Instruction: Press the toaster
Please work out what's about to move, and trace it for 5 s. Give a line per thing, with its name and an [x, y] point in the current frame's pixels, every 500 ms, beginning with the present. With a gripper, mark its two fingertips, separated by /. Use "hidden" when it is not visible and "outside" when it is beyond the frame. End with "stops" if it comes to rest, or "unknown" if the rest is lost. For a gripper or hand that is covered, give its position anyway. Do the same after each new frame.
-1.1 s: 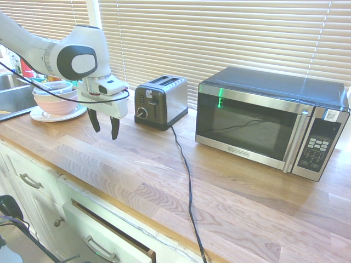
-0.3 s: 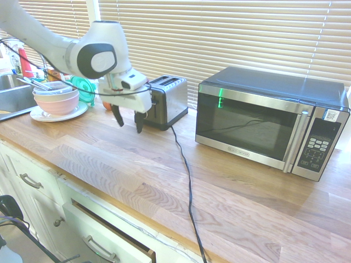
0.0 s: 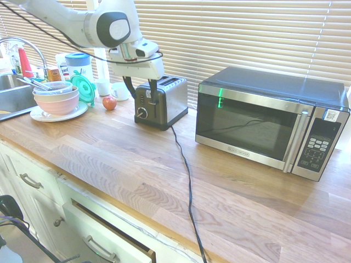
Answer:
black toaster lever: [152, 102] [152, 102] [153, 102] [154, 102] [155, 102] [156, 103] [156, 103] [156, 106] [157, 110] [157, 114] [157, 114]
gripper: [154, 99]/[137, 96] [162, 99]/[146, 96] [163, 97]/[146, 94] [160, 96]/[147, 94] [157, 96]/[151, 95] [160, 95]/[159, 95] [157, 95]/[157, 95] [157, 101]/[157, 101] [157, 111]/[157, 111] [157, 111]/[157, 111] [160, 100]/[160, 100]

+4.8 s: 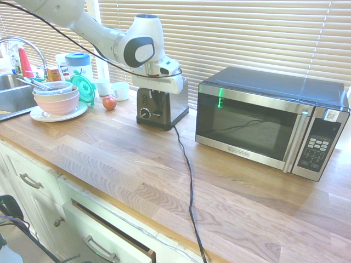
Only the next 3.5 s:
gripper: [160, 108]/[160, 108] [146, 102]/[146, 102] [132, 116]/[132, 116] [130, 121]/[130, 121] [129, 127]/[129, 127] [123, 128]/[123, 128] [124, 129]/[120, 128] [129, 131]/[117, 129]

